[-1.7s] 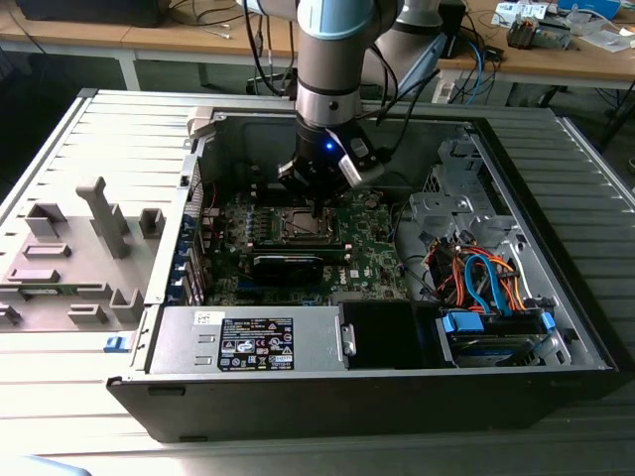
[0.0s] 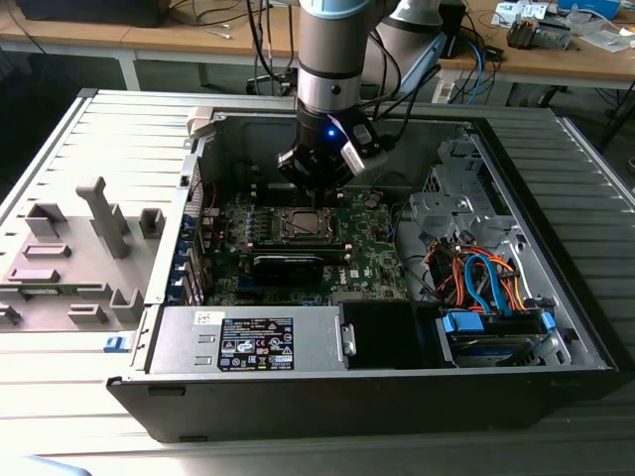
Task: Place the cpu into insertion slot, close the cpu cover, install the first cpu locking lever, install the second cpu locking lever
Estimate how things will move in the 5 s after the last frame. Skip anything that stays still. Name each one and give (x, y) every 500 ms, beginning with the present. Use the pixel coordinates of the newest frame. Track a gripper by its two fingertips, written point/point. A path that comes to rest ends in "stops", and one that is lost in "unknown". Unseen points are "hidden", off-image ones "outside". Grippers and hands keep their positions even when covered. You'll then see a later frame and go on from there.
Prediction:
gripper: (319, 205)/(319, 205) (319, 203)/(319, 203) (320, 200)/(319, 200) (320, 199)/(319, 199) (320, 198)/(319, 199) (320, 199)/(319, 199) (320, 205)/(320, 205) (315, 227)/(315, 227) (309, 228)/(308, 228) (302, 232)/(301, 232) (296, 237)/(295, 237)

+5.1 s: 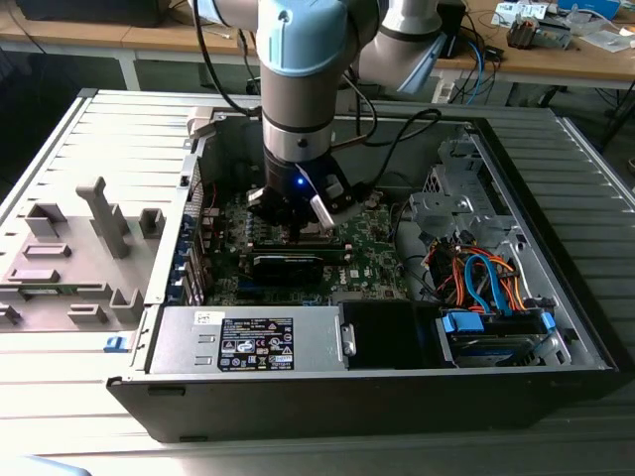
gripper: (296, 238)/(295, 238) (294, 239)/(294, 239) (288, 239)/(288, 239) (282, 240)/(282, 240) stops

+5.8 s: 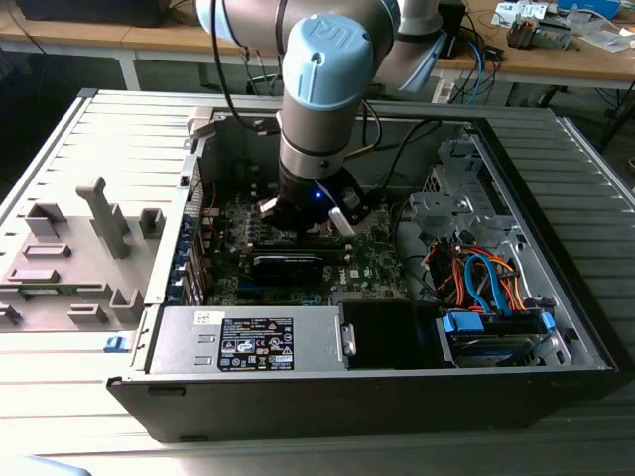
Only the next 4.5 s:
gripper: (302, 236)/(302, 236) (310, 230)/(309, 231) (311, 228)/(310, 228) (311, 225)/(311, 225) (312, 222)/(311, 222) (312, 219)/(312, 219) (312, 215)/(312, 215) (313, 213)/(312, 213) (313, 209)/(313, 210) (313, 208)/(313, 208)

